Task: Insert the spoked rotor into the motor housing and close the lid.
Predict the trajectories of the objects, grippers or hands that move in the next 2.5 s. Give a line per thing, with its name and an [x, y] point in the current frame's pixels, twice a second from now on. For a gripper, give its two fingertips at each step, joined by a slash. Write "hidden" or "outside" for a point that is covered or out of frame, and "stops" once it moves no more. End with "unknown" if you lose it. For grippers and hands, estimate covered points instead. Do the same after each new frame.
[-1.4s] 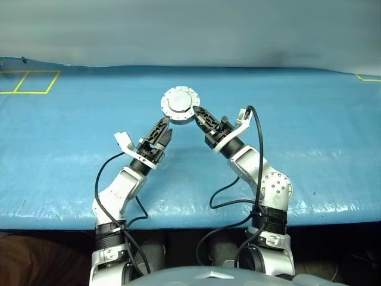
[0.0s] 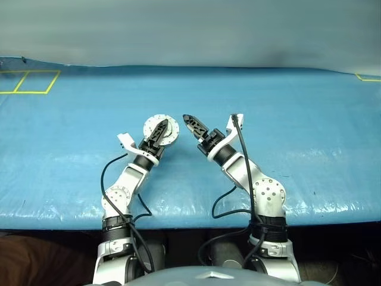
silver round motor housing: [161, 130] [123, 130] [105, 136] [99, 143] stops
left gripper: [167, 119]/[165, 131] [129, 120]/[128, 132] [112, 123]/[111, 135] [99, 127]/[98, 139] [98, 108]/[89, 120] [150, 141]/[136, 132]
right gripper: [183, 115]/[185, 123] [181, 137]/[193, 139] [177, 149]/[193, 146] [174, 154]/[190, 149] [180, 149]/[197, 141] [198, 150]/[215, 138]

